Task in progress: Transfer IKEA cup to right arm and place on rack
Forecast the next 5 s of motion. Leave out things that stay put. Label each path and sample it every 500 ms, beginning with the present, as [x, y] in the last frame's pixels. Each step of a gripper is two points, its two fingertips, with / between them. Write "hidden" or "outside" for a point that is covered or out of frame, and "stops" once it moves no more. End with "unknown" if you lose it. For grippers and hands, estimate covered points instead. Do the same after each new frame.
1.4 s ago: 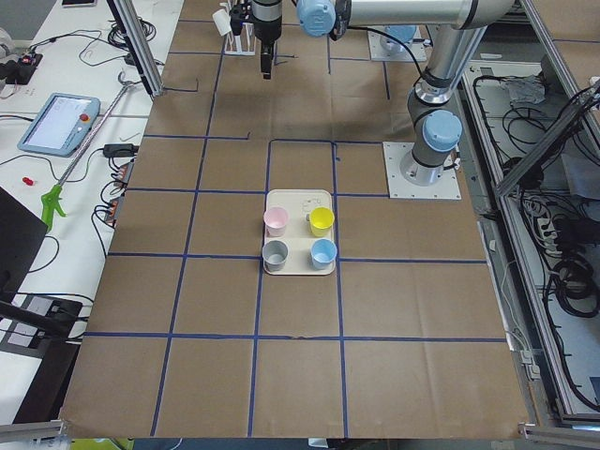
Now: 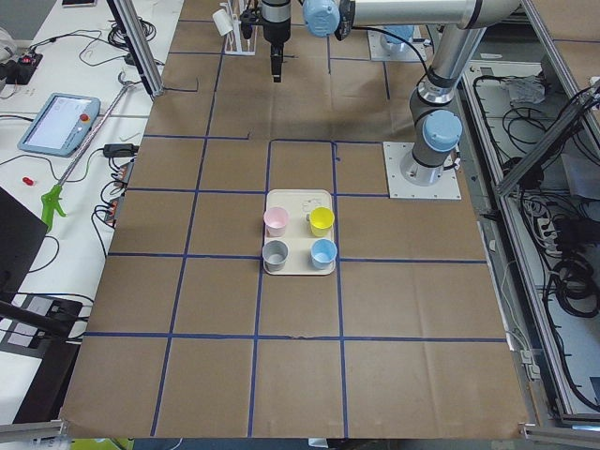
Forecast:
robot's right gripper: outside outside outside outside outside outside [249, 0]/outside outside outside stops

